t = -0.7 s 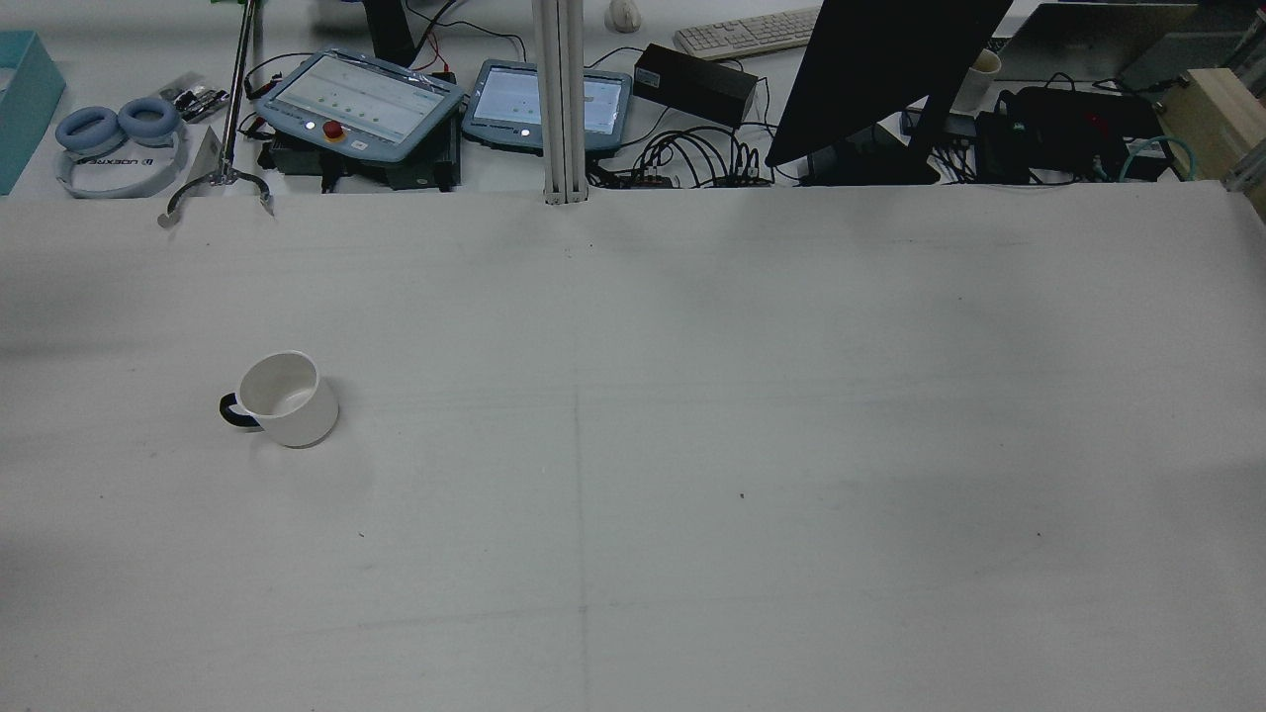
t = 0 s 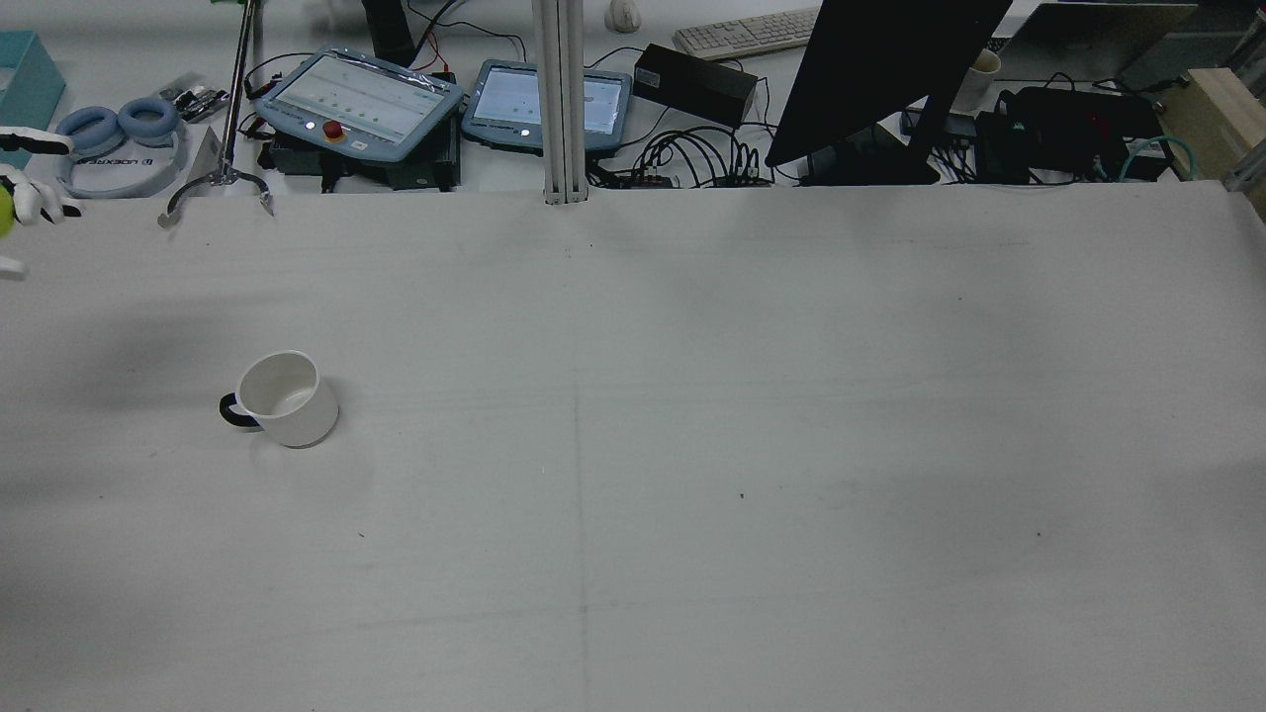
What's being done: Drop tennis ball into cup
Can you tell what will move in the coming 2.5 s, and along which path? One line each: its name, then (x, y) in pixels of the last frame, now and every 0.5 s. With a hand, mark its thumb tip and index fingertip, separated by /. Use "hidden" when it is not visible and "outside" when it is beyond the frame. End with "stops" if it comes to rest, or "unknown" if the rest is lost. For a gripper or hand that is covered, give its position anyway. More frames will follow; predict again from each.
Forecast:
yellow tennis ball: (0, 208) (144, 308) (198, 327) (216, 332) (287, 392) (287, 392)
robot hand: (24, 271)/(71, 148) (186, 370)/(240, 262) (241, 368)/(294, 278) (259, 356)/(307, 277) (255, 347)/(306, 272) (224, 310)/(268, 232)

